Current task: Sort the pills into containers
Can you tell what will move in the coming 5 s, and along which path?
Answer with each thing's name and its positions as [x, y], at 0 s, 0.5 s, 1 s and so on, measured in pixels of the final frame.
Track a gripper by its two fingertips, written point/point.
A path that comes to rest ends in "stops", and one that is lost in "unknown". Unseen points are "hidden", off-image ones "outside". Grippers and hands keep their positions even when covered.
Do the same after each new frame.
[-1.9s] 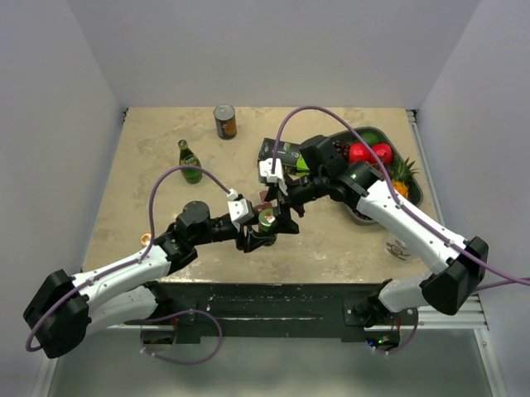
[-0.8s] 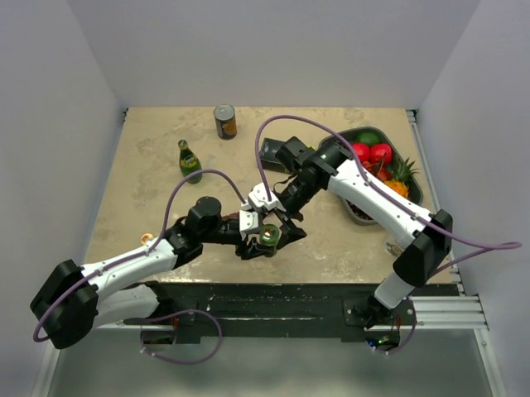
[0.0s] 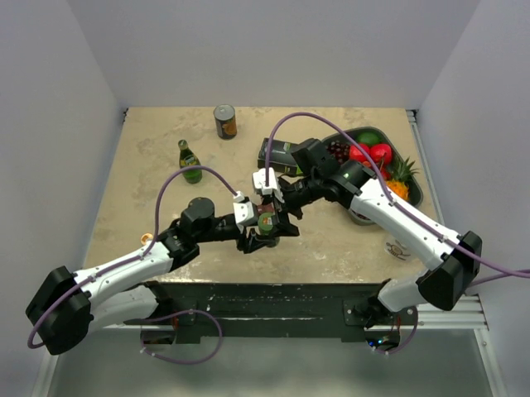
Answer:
green pill bottle: [267, 232] [267, 232] [267, 242] [262, 238] [259, 232] [259, 231] [258, 229] [256, 225] [257, 221] stops
green bottle cap: [267, 221] [267, 221] [267, 216] hidden [309, 218] [308, 218] [308, 218] hidden hidden hidden hidden
robot's left gripper: [272, 224]/[276, 240] [272, 223]/[276, 239] [271, 234]/[273, 250] [265, 232]/[268, 249] [261, 224]/[265, 241] [261, 223]/[265, 240] [261, 221]/[266, 238] [258, 217]/[265, 233] [259, 213]/[266, 226] stops
robot's right gripper: [269, 236]/[263, 205] [266, 232]/[261, 216] [268, 228]/[260, 211] [291, 207]/[294, 191] [294, 217]/[301, 199] [296, 216]/[304, 198] [294, 195]/[302, 167] [287, 218]/[288, 193] [288, 227]/[286, 199] [287, 230]/[283, 202] [287, 234]/[282, 207]

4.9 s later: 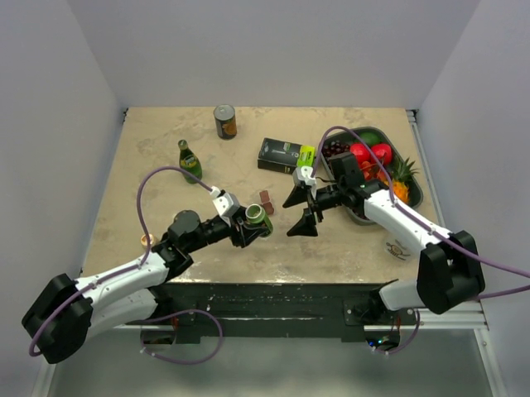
green pill bottle: [259, 220] [260, 219] [261, 218] [265, 214] [268, 211] [267, 211] [266, 213] [266, 213] stops
robot's left gripper: [260, 213]/[268, 226] [260, 213]/[268, 225] [261, 211]/[270, 223] [266, 210]/[275, 220] [271, 207]/[279, 216] [267, 206]/[277, 217] [262, 205]/[277, 220] [265, 201]/[277, 214] [265, 199]/[276, 212] [268, 200]/[277, 210] [269, 204]/[279, 217]
robot's right gripper: [287, 234]/[282, 207] [287, 234]/[282, 208] [286, 236]/[281, 210] [275, 242]/[269, 217] [269, 229]/[267, 218] [269, 231]/[266, 218] stops

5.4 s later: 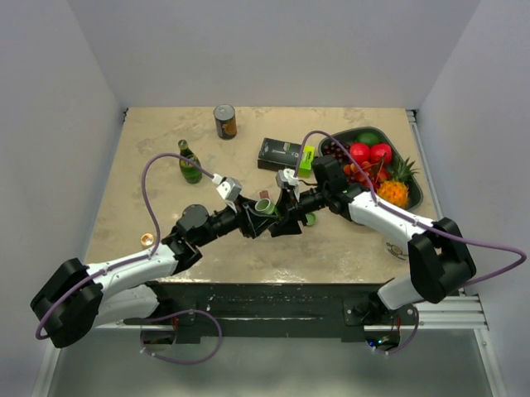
green pill bottle: [270, 212] [269, 206] [267, 201] [265, 200] [263, 201] [267, 194] [293, 137] [345, 48] [303, 66] [355, 64] [305, 131]
robot's left gripper: [270, 207]/[278, 216] [270, 202]/[277, 211] [267, 198]/[275, 205] [265, 196]/[273, 204] [262, 197]/[270, 204] [249, 191]/[264, 205] [217, 176]/[242, 194] [214, 184]/[239, 202] [216, 188]/[240, 206] [217, 190]/[240, 208] [211, 188]/[236, 208]
robot's right gripper: [271, 233]/[268, 220] [269, 232]/[264, 211] [264, 225]/[261, 209] [262, 225]/[259, 210] [261, 220]/[258, 210] [265, 223]/[262, 212] [287, 141]/[290, 127] [330, 59]/[336, 40] [292, 79]/[299, 65] [334, 77]/[336, 59] [290, 138]/[295, 125]

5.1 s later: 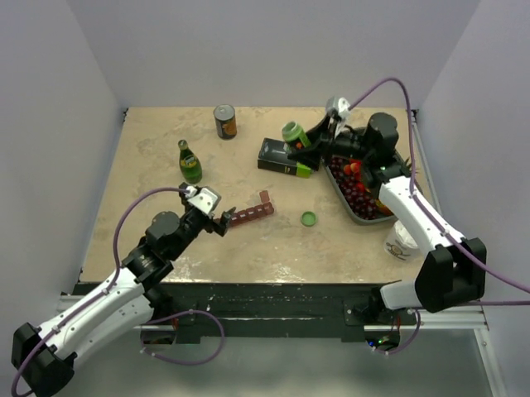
green pill bottle: [298, 141] [278, 191] [277, 199] stops
robot's left gripper: [208, 187]/[234, 206] [187, 181]/[215, 192] [187, 183]/[215, 194] stops
robot's right gripper: [289, 153]/[293, 140] [279, 205]/[279, 190] [281, 210]/[282, 197] [287, 209]/[287, 195] stops

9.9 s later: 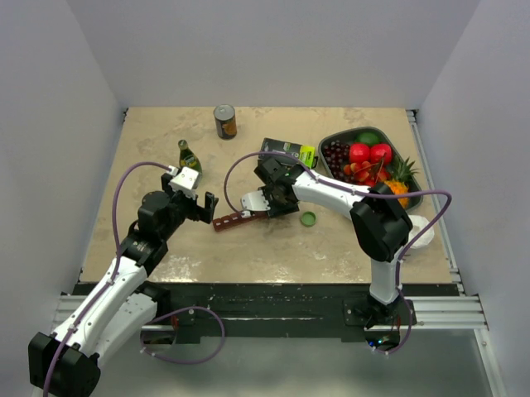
green pill bottle: [274, 203] [274, 203] [273, 203] [272, 203] [273, 202] [274, 200] [275, 198] [277, 195] [281, 191] [283, 187] [284, 181]
robot's left gripper: [190, 186]/[217, 198] [190, 186]/[217, 198] [190, 186]/[217, 198] [190, 186]/[217, 198] [190, 186]/[217, 198] [190, 186]/[217, 198] [190, 186]/[217, 198] [190, 186]/[217, 198] [195, 185]/[221, 200] [231, 187]/[247, 206] [253, 179]/[268, 196]
robot's right gripper: [290, 207]/[285, 194] [289, 207]/[284, 194] [289, 207]/[283, 194] [287, 208]/[282, 195] [287, 208]/[283, 195] [288, 208]/[284, 194] [287, 208]/[285, 194] [289, 208]/[288, 194] [286, 203]/[286, 188] [280, 203]/[279, 189] [278, 197]/[277, 183]

